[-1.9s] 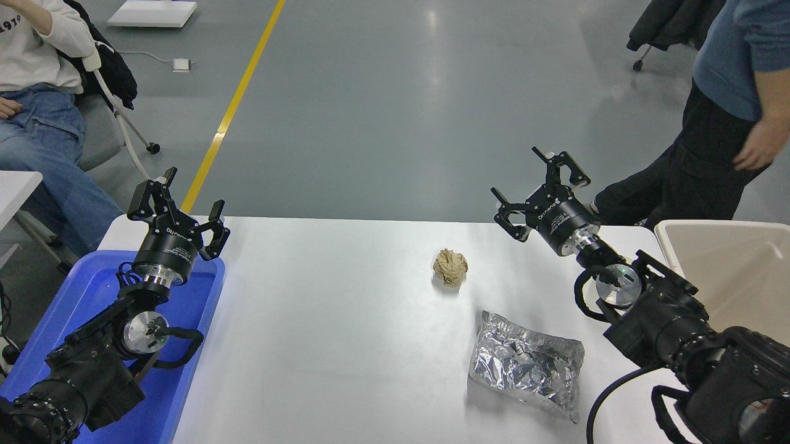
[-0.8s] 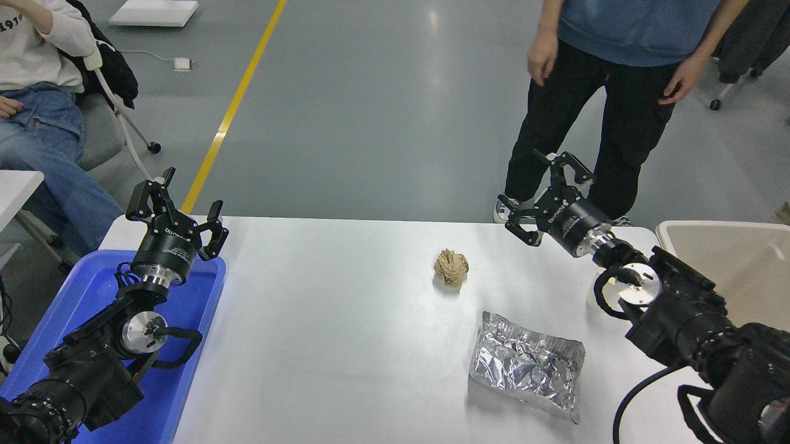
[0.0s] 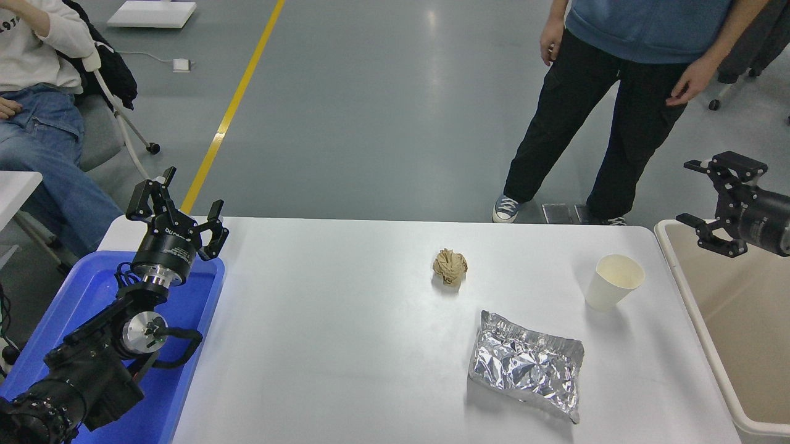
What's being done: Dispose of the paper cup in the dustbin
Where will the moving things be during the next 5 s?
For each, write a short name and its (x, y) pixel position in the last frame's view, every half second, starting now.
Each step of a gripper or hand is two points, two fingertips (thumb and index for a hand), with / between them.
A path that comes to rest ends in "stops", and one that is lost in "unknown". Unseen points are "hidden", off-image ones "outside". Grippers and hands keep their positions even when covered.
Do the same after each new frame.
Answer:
white paper cup: (615, 281) (615, 281) (615, 281) (615, 281) (615, 281) (614, 281) (613, 281) (612, 281) (611, 278) (620, 262) (675, 215)
right gripper: (678, 217)/(685, 164) (671, 226)/(652, 184) (650, 245)/(614, 219) (629, 254)/(612, 245) (624, 268)/(617, 262) (624, 278)/(620, 271) (622, 279)/(618, 272) (623, 283)/(618, 275) (628, 280)/(623, 271) (637, 261)/(633, 255) (696, 213)/(692, 208)
standing person's left-side hand: (555, 57)/(549, 65) outside outside (571, 4)/(568, 7) (567, 22)/(562, 25) (543, 23)/(536, 24) (512, 3)/(498, 2) (515, 4)/(502, 3) outside outside outside
standing person's right-side hand: (671, 95)/(668, 104) outside outside outside outside outside (727, 46)/(733, 55) (730, 44)/(736, 53) (735, 42)/(742, 52) (738, 47)/(745, 56) (698, 62)/(704, 71)

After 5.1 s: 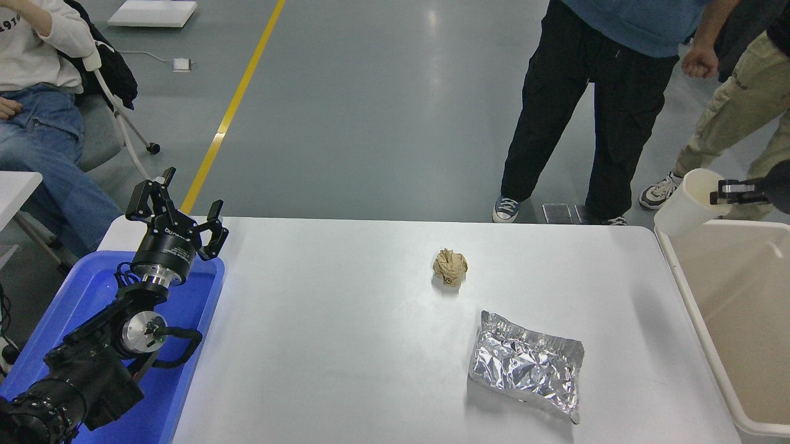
white paper cup: (691, 202) (746, 164) hidden hidden (784, 274) (766, 304) (762, 322) (765, 322) hidden hidden hidden
right gripper: (713, 200)/(710, 195) (773, 162)/(771, 156) outside outside outside (780, 326)/(778, 319) (783, 334)/(781, 328) (782, 341)/(785, 329) (760, 352)/(787, 315) (738, 279)/(779, 237) (676, 186)/(714, 139)
standing person's left-side hand: outside outside outside outside (570, 65)/(559, 76) (580, 74)/(571, 84) (574, 75)/(566, 85) (593, 70)/(584, 80) (590, 65)/(582, 75) (593, 67)/(585, 77) (599, 72)/(589, 83)
standing person's right-side hand: (685, 67)/(691, 75) (640, 86)/(642, 95) (643, 85)/(647, 94) (677, 67)/(680, 75) (706, 63)/(709, 71) (722, 73)/(723, 81) (724, 75)/(724, 83) (719, 74)/(720, 83) (717, 82)/(719, 90) (713, 85)/(715, 94) outside

